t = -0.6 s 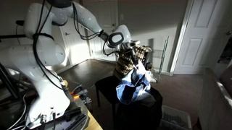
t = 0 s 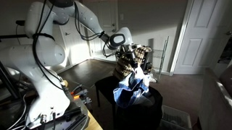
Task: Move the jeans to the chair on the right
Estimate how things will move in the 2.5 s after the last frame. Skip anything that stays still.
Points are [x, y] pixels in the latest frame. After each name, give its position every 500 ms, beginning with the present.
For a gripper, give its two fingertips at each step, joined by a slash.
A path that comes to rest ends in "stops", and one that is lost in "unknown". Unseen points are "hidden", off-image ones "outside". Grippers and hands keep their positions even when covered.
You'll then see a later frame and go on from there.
blue denim jeans: [132, 89] [137, 87] [137, 87] [138, 87] [137, 94] [137, 100]
gripper: [137, 73]/[136, 73] [141, 69]/[141, 69] [143, 68]/[143, 67] [143, 68]/[143, 68] [143, 68]/[142, 67] [144, 67]/[141, 66]

